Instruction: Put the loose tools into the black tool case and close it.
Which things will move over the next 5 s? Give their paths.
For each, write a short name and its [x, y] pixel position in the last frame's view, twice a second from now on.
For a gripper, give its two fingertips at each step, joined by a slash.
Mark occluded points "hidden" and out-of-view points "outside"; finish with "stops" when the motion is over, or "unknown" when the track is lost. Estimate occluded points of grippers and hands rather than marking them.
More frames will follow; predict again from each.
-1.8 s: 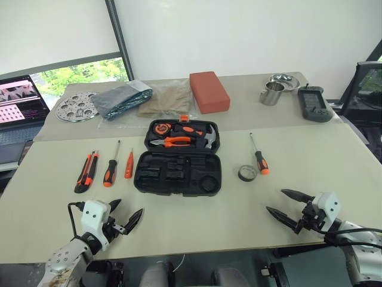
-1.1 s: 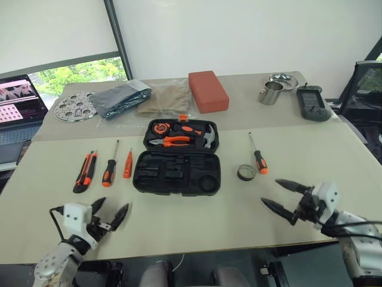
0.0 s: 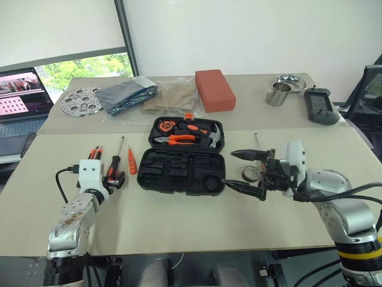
black tool case: [183, 157] [183, 157] [184, 156] [186, 155] [187, 151] stops
black and orange screwdriver: [115, 162] [126, 141] [150, 139] [178, 155] [178, 151] [177, 147] [176, 149] [176, 150] [178, 151] stops
left gripper: [103, 174]/[121, 173] [118, 149]/[130, 151] [141, 141]/[145, 147] [162, 152]/[162, 159] [165, 147]/[164, 155] [165, 144]/[164, 153] [165, 140]/[165, 150] [171, 137]/[172, 144] [179, 140]/[181, 144] [181, 147]/[185, 149] [180, 151]/[184, 152]
right gripper: [230, 153]/[221, 180] [231, 152]/[222, 179] [235, 152]/[225, 178] [243, 154]/[231, 179] [248, 156]/[234, 180] [247, 154]/[234, 179] [245, 154]/[231, 179] [241, 158]/[229, 183] [245, 161]/[233, 185] [248, 161]/[236, 185] [248, 162]/[236, 186]

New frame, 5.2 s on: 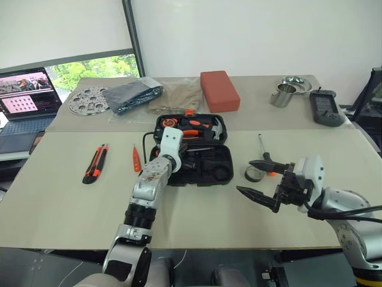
black tool case: [190, 150] [187, 152] [184, 152] [186, 151] [187, 151] [187, 150] [186, 150] [185, 150] [182, 149] stops
black and orange screwdriver: [179, 151] [176, 153] [174, 153] [175, 152] [176, 152] [176, 152] [175, 152] [173, 152] [170, 152] [170, 152] [167, 152]
black and orange screwdriver: [266, 157] [263, 157] [260, 156] [262, 156] [264, 156] [264, 156] [262, 155] [260, 149] [243, 132] [196, 143] [190, 154]
orange voltage tester pen: [136, 158] [134, 160] [131, 162] [131, 161] [133, 160] hidden [131, 160] [130, 160] [126, 161] stops
orange and black utility knife: [95, 164] [93, 167] [90, 169] [90, 167] [92, 166] [91, 166] [89, 168] [87, 168] [84, 169] [83, 169] [81, 170]
roll of black tape: [254, 173] [251, 173] [248, 172] [249, 172] [251, 173] [251, 173] [250, 172] [249, 172] [247, 170] [246, 170] [243, 169]
left gripper: [180, 151]/[183, 153] [175, 152]/[178, 154] [171, 152]/[176, 153] [156, 139]/[164, 139] [151, 131]/[155, 133] [166, 145]/[167, 148] [169, 152]/[168, 156] [164, 157]/[164, 161] [152, 160]/[153, 167] [128, 162]/[137, 185] [118, 165]/[130, 191]
right gripper: [248, 162]/[236, 187] [248, 162]/[236, 187] [247, 161]/[235, 185] [250, 160]/[238, 184] [256, 157]/[244, 175] [262, 154]/[250, 161] [265, 156]/[255, 159] [264, 151]/[258, 154] [249, 134]/[244, 138] [201, 141]/[201, 146] [200, 151]/[199, 158]

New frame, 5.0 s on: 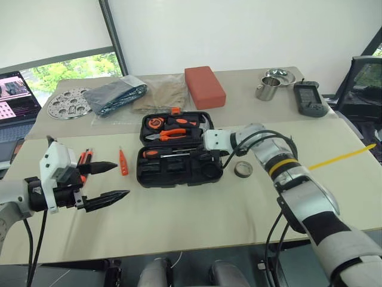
black and orange screwdriver: [167, 152] [165, 154] [165, 154] [165, 154] [167, 154] [166, 154] [170, 153] [172, 153] stops
black and orange screwdriver: [190, 154] [188, 157] [188, 158] [189, 158] [190, 159] [189, 159] [194, 159] [196, 159] stops
orange voltage tester pen: [123, 162] [123, 162] [123, 162] [123, 162] [125, 162] [124, 162] [127, 161] [129, 160] [128, 159] [131, 147] [170, 152]
orange and black utility knife: [81, 170] [81, 170] [80, 170] [81, 170] [83, 170] [81, 170] [85, 168] [87, 167] [86, 168] [88, 167] hidden
left gripper: [118, 165]/[130, 191] [118, 165]/[130, 191] [119, 161]/[132, 187] [120, 161]/[133, 187] [118, 164]/[130, 189] [103, 163]/[122, 182] [98, 158]/[121, 160] [114, 163]/[134, 162] [123, 165]/[131, 164] [127, 152]/[133, 152] [163, 151]/[164, 158]
right gripper: [200, 151]/[199, 158] [199, 153]/[198, 160] [193, 142]/[192, 148] [182, 146]/[182, 149] [184, 155]/[184, 158] [190, 145]/[187, 155] [200, 142]/[194, 164] [218, 139]/[207, 163] [222, 139]/[211, 163] [225, 138]/[213, 161] [229, 141]/[217, 164]

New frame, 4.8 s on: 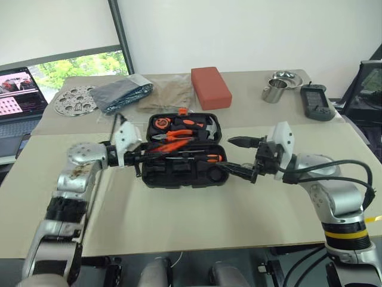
orange voltage tester pen: [172, 146] [168, 159] stops
orange and black utility knife: hidden hidden hidden hidden hidden [88, 167] [89, 167] hidden [93, 166] [124, 168] [155, 169]
left gripper: [162, 147]/[165, 154] [163, 156]/[162, 163] [166, 142]/[164, 149] [168, 127]/[166, 135] [170, 137]/[168, 143] [171, 158]/[170, 162] [150, 146]/[157, 152] [102, 145]/[121, 148] [85, 170]/[103, 168] [118, 166]/[127, 171] [150, 162]/[151, 174]
right gripper: [227, 141]/[215, 163] [232, 142]/[219, 165] [232, 143]/[219, 166] [232, 144]/[219, 166] [232, 145]/[219, 168] [231, 146]/[218, 169] [230, 147]/[217, 169] [222, 148]/[212, 171] [216, 150]/[206, 174] [225, 152]/[215, 175] [234, 154]/[223, 176]

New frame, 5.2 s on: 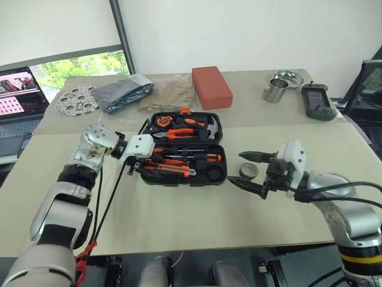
black tool case: [184, 149] [189, 149] [194, 149] [196, 148] [195, 148] [194, 148] [192, 148] [194, 148] [193, 149] [189, 149] [193, 148]
black and orange screwdriver: [173, 151] [178, 151] [183, 151] [184, 151] [183, 151] [182, 151] [180, 151] [182, 151] [181, 151] [177, 151] [181, 151]
black and orange screwdriver: [196, 157] [201, 157] [206, 157] [208, 156] [207, 155] [205, 155] [203, 155] [205, 155] [204, 156] [201, 155] [204, 155]
orange voltage tester pen: [167, 161] [171, 161] [177, 161] [178, 161] [177, 161] [176, 162] [175, 162] [176, 162] [176, 163] [171, 163] [175, 162]
orange and black utility knife: [167, 169] [174, 170] [181, 171] [189, 171] [188, 171] [186, 172] [184, 173] [185, 173] [185, 174] [181, 175] [185, 174]
left gripper: [164, 160]/[161, 176] [170, 162]/[168, 177] [175, 164]/[174, 178] [184, 164]/[183, 178] [183, 164]/[183, 178] [189, 159]/[189, 172] [194, 153]/[195, 166] [194, 162]/[193, 168] [192, 160]/[190, 165] [184, 146]/[181, 153] [178, 161]/[180, 190]
right gripper: [238, 154]/[226, 177] [243, 154]/[230, 177] [244, 152]/[230, 176] [243, 154]/[230, 176] [244, 155]/[230, 178] [242, 156]/[229, 179] [240, 157]/[228, 179] [240, 158]/[228, 180] [245, 161]/[234, 183] [257, 167]/[248, 188] [248, 172]/[244, 187]

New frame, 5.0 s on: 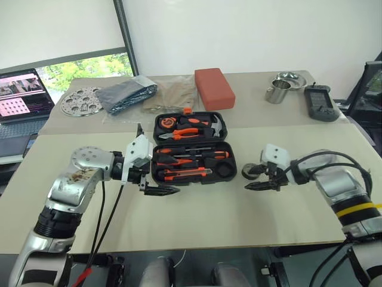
black tool case: [193, 148] [191, 148] [192, 148] [191, 148] [191, 148] [191, 148] [188, 149] [187, 155] [189, 171] stops
black and orange screwdriver: [181, 151] [179, 151] [180, 151] [179, 151] [179, 151] [179, 151] [176, 151] [175, 158] [175, 173] stops
black and orange screwdriver: [204, 155] [202, 155] [203, 155] [202, 155] [202, 155] [203, 155] [199, 155] [199, 162] [201, 179] stops
orange voltage tester pen: [175, 162] [174, 162] [174, 162] [174, 162] [173, 162] [174, 162] [170, 163] [169, 170] [169, 187] stops
orange and black utility knife: [185, 174] [183, 174] [184, 174] [183, 174] [183, 174] [184, 174] [180, 174] [179, 182] [178, 202] stops
roll of black tape: [251, 171] [247, 169] [229, 166] [223, 168] [222, 169] [223, 169] [220, 169] [220, 177] [223, 198] stops
left gripper: [178, 161]/[180, 190] [172, 167]/[176, 196] [175, 169]/[179, 198] [175, 170]/[180, 200] [174, 172]/[179, 201] [156, 154]/[167, 179] [132, 147]/[146, 155] [128, 151]/[143, 152] [134, 162]/[150, 167] [127, 156]/[146, 164] [135, 138]/[152, 143]
right gripper: [248, 172]/[244, 187] [244, 170]/[241, 175] [226, 169]/[223, 174] [221, 169]/[218, 175] [217, 163]/[216, 178] [205, 158]/[207, 168] [222, 146]/[225, 155] [227, 148]/[230, 156] [225, 164]/[226, 169] [233, 157]/[226, 164] [240, 137]/[226, 142]

